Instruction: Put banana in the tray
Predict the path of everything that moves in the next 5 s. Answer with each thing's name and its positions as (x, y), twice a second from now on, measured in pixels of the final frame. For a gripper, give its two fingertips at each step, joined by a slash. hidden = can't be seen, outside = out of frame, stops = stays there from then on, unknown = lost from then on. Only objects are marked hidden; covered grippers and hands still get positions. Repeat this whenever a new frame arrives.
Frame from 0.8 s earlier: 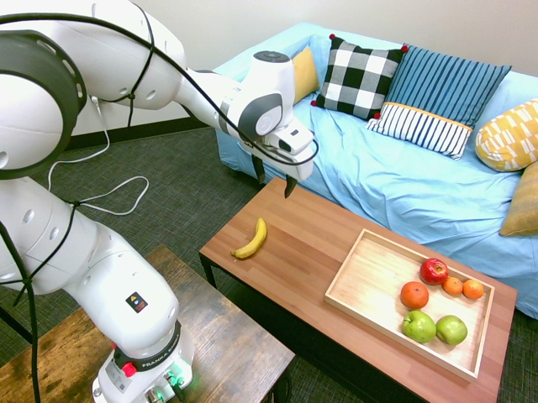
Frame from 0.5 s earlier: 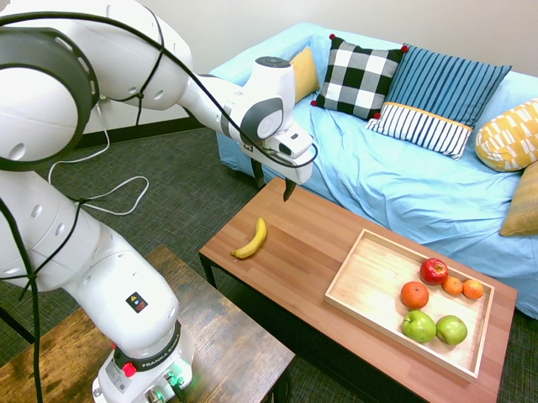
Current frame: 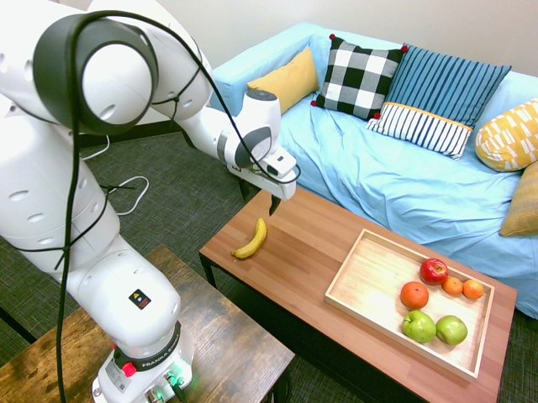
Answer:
yellow banana: (255, 241) (255, 241) (255, 241) (255, 241) (253, 242) (253, 235) (290, 223) (342, 238) (369, 270) (373, 283) (372, 285)
gripper: (272, 215)/(250, 203) (262, 241)/(241, 230) (262, 252)/(242, 241) (267, 250)/(247, 239) (262, 249)/(250, 242) (258, 242)/(253, 239) (287, 210)/(282, 207) (359, 235)/(354, 231) (382, 274)/(377, 270) (383, 288)/(379, 283) (381, 288)/(374, 280)

